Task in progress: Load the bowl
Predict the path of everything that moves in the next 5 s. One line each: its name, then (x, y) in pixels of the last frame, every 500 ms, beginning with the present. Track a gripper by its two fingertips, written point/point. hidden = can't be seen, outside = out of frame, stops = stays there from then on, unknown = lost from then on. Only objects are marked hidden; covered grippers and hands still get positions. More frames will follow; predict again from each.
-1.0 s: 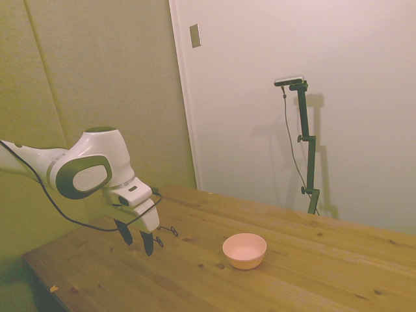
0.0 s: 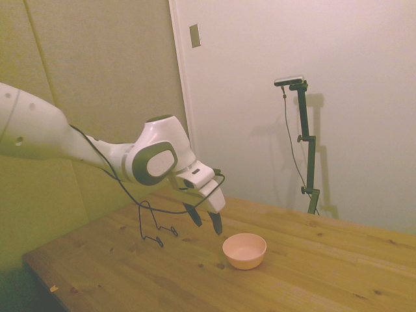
pink bowl: (244, 251) (244, 251) (244, 251) (244, 251) (231, 243) (201, 222) (171, 208) (163, 209) (159, 213) (157, 217) (155, 220)
gripper: (219, 230)/(201, 222) (234, 245)/(217, 236) (238, 251)/(222, 241) (234, 250)/(224, 244) (230, 245)/(228, 244) (204, 220)/(204, 220) (166, 199)/(166, 199) (154, 193)/(154, 193) (147, 197)/(147, 197) (146, 200)/(146, 200) (147, 206)/(147, 206)

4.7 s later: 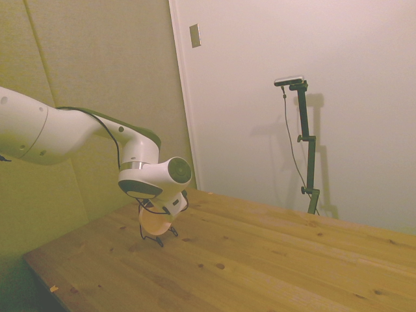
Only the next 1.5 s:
gripper: (146, 202)/(146, 202) (147, 208)/(147, 208) (148, 208)/(146, 205) (156, 214)/(145, 202)

